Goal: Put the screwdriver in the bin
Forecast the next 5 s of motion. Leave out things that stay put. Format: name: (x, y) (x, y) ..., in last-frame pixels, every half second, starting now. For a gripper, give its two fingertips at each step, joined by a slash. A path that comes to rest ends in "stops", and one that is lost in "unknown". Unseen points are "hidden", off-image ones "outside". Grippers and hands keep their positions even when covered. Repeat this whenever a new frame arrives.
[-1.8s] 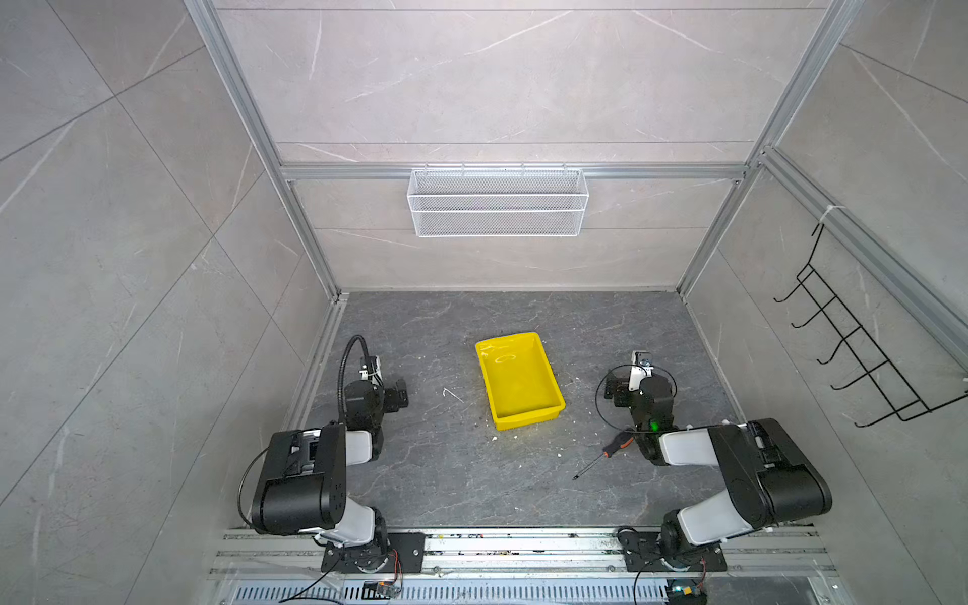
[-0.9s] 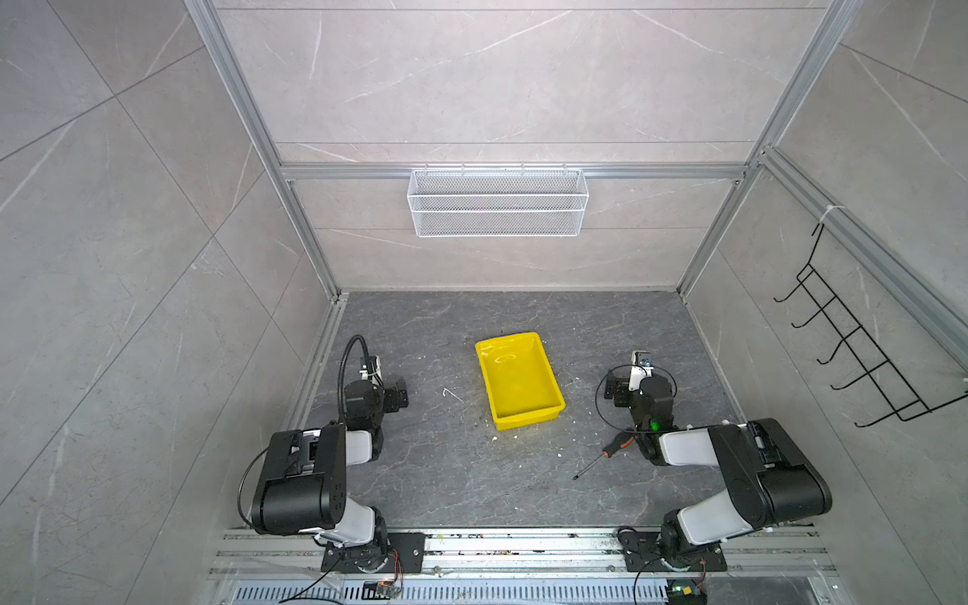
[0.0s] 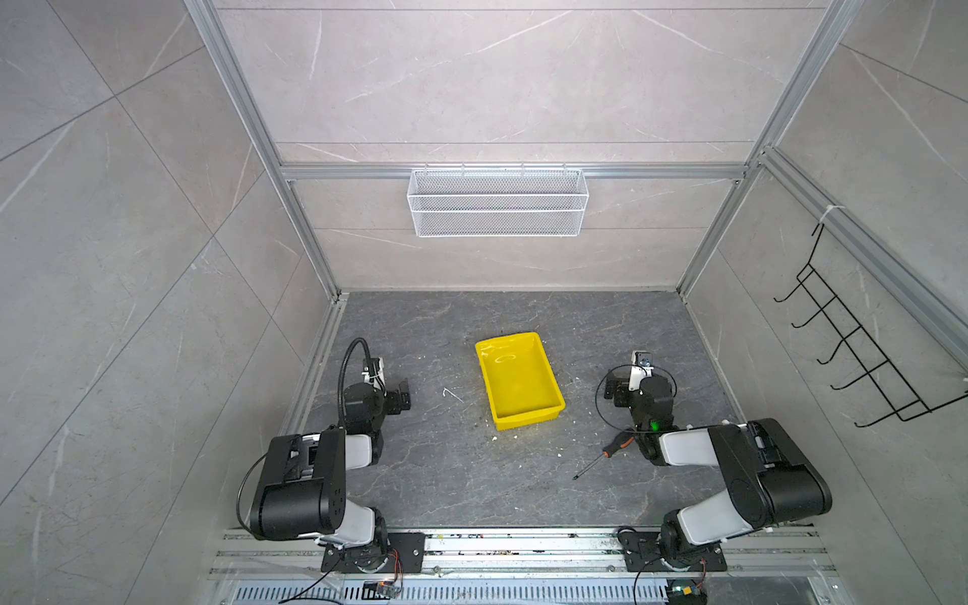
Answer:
left gripper: (408, 390)/(408, 408) (443, 360)/(436, 384) (437, 381)/(436, 401) (433, 388)/(436, 407) (415, 387)/(423, 407) (406, 389)/(417, 409) (397, 401)/(412, 420) (394, 410)/(408, 428) stops
right gripper: (608, 380)/(607, 398) (605, 380)/(603, 399) (605, 382)/(603, 404) (622, 361)/(617, 384) (640, 346)/(632, 369) (662, 392)/(652, 413) (652, 406)/(640, 427) (623, 418)/(627, 440) (608, 429)/(623, 451) stops

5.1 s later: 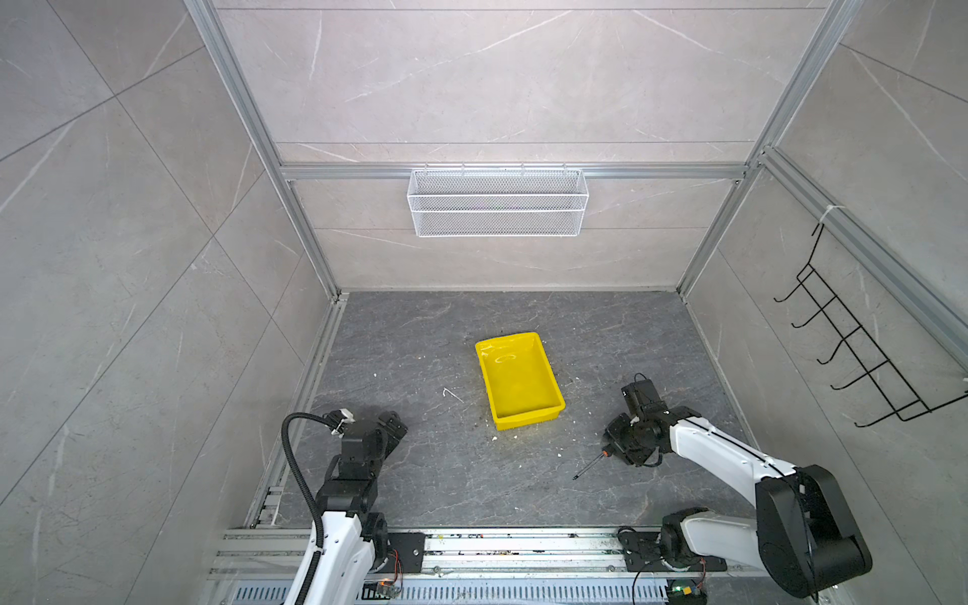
black and orange screwdriver: (607, 452) (607, 455) (569, 387) (523, 365) (522, 381) stops
right gripper: (608, 437)/(620, 454) (611, 442)/(620, 452) (571, 370)/(580, 378) (519, 348)/(531, 351) (514, 368)/(528, 368) (510, 370)/(532, 369) (513, 356)/(539, 357) (555, 371)/(571, 377) (592, 370)/(594, 391) (601, 376)/(602, 397) (611, 384)/(609, 404)

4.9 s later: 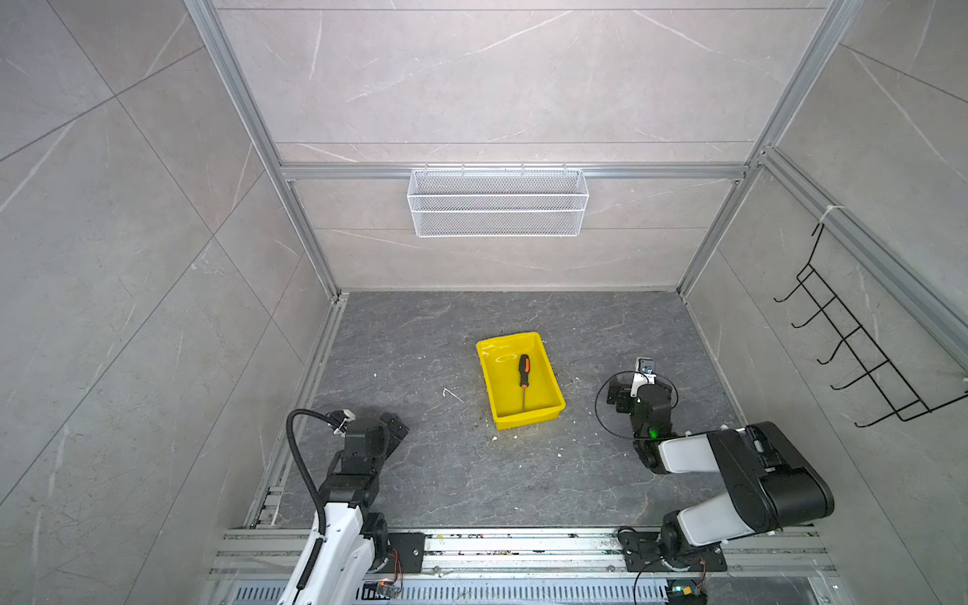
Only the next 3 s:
left gripper: (393, 414)/(407, 431) (400, 408)/(410, 426) (407, 401)/(414, 421) (414, 395)/(417, 416) (406, 383)/(409, 404) stops

